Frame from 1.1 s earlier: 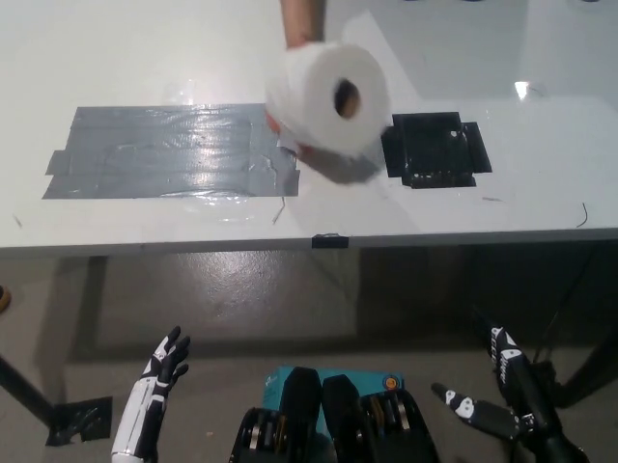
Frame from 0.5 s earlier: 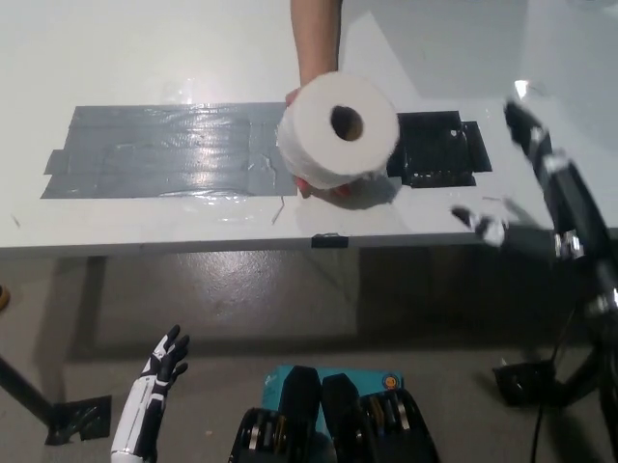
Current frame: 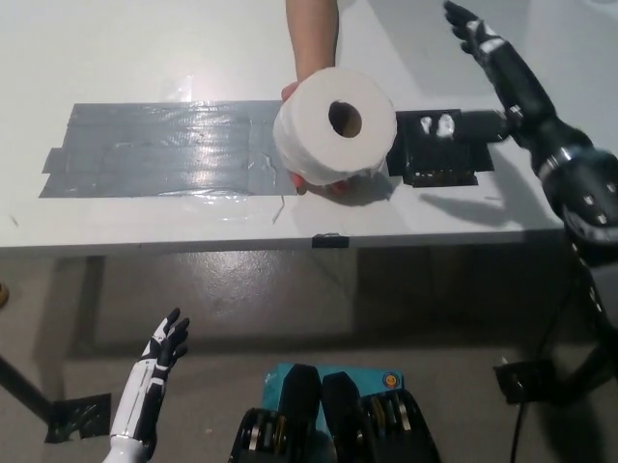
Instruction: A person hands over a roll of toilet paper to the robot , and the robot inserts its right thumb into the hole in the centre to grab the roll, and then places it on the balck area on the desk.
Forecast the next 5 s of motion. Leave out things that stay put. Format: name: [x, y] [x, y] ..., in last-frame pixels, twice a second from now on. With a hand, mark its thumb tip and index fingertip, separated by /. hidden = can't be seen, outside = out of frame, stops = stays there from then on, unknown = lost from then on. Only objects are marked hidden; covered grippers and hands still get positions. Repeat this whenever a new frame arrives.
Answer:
white toilet paper roll: [335, 126] [336, 125] [338, 125] [331, 126] [319, 128] [328, 127] [330, 128] [327, 130] [333, 122] [365, 84] [434, 63]
left white and black robot hand: [185, 348]/[187, 319] [186, 348]/[188, 319] [186, 347]/[188, 319] [187, 347]/[189, 318] [187, 347]/[189, 318] [190, 342]/[193, 313] [195, 337]/[198, 308] [198, 330]/[201, 301] [199, 318]/[203, 291] stops
right black robot hand: [400, 125]/[446, 4] [357, 109]/[391, 4] [343, 118]/[363, 23] [338, 125]/[341, 35] [323, 126]/[311, 36] [338, 123]/[313, 48] [341, 125]/[313, 58] [338, 126]/[318, 78] [354, 121]/[362, 80] [399, 92]/[401, 74] [469, 66]/[470, 50]
human hand: [284, 93]/[300, 191] [285, 91]/[301, 190] [287, 90]/[303, 190] [280, 92]/[298, 191] [270, 95]/[290, 192] [281, 92]/[296, 190] [284, 92]/[297, 190] [278, 93]/[297, 192] [272, 86]/[296, 185] [270, 70]/[293, 145] [256, 31]/[289, 63]

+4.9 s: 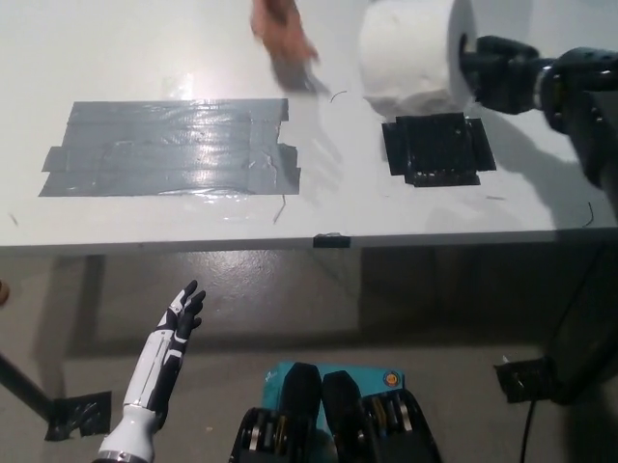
white toilet paper roll: [417, 55] [470, 86] [471, 109] [453, 144] [450, 150] [450, 150] [449, 159] [444, 191] stops
left white and black robot hand: [200, 320]/[204, 292] [198, 316]/[204, 289] [198, 311]/[206, 288] [202, 307]/[207, 283] [202, 305]/[207, 281] [199, 297]/[208, 278] [203, 293]/[211, 280] [209, 280]/[216, 269] [213, 255]/[221, 244] [213, 258]/[221, 245] [211, 275]/[219, 261]
right black robot hand: [454, 62]/[454, 46] [498, 84]/[506, 57] [490, 106]/[513, 63] [471, 124]/[484, 89] [458, 96]/[477, 58] outside [408, 125]/[449, 29] [399, 229]/[445, 116] [428, 207]/[507, 51] [440, 258]/[537, 93] [410, 376]/[483, 231]

